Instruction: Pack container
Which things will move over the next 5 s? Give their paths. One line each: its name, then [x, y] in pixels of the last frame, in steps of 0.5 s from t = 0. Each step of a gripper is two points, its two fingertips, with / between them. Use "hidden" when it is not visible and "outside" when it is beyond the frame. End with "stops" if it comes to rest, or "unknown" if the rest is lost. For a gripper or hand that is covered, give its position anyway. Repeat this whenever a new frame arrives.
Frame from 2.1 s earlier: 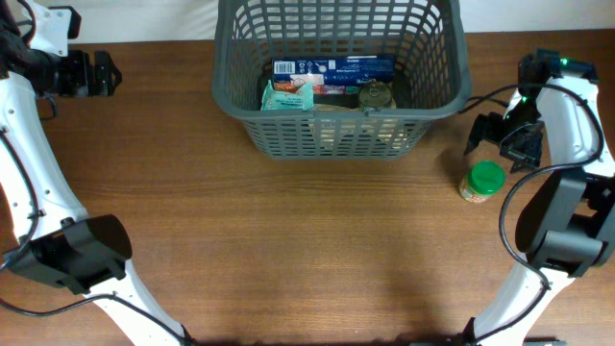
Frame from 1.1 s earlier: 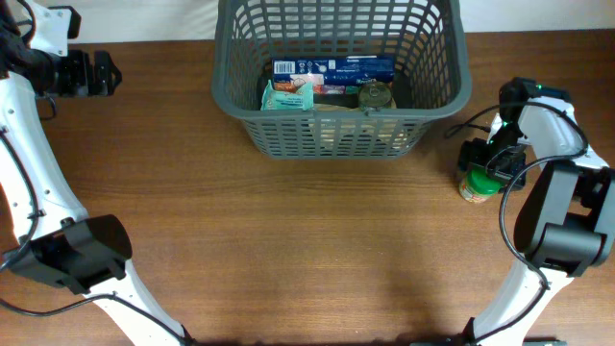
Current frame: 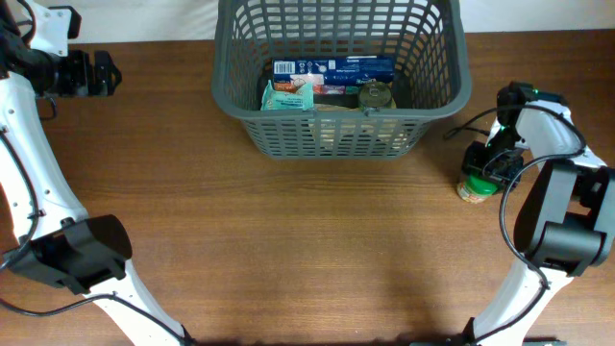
small jar with green lid: [480, 183] hidden hidden hidden hidden [350, 101] stops
robot's right gripper: [464, 181]/[489, 191] [544, 52]/[575, 67] [371, 44]/[403, 40] [337, 102]/[363, 97] [410, 24]/[466, 18] outside outside outside [470, 195]/[527, 192] [434, 222]/[483, 213] [428, 226]/[475, 219]

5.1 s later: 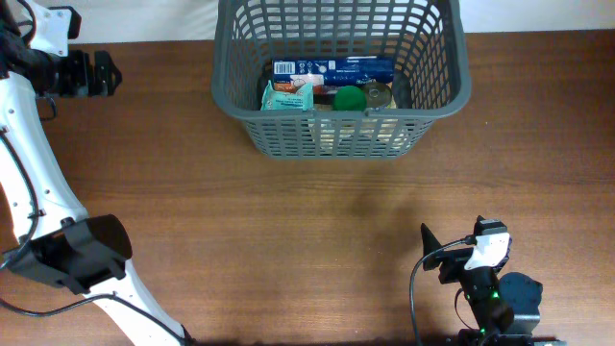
robot's left gripper: [72, 80]/[121, 77] [72, 80]/[121, 77] [109, 118]/[169, 129] [148, 190]/[209, 212] [159, 202]/[217, 219] [177, 208]/[228, 224] stops

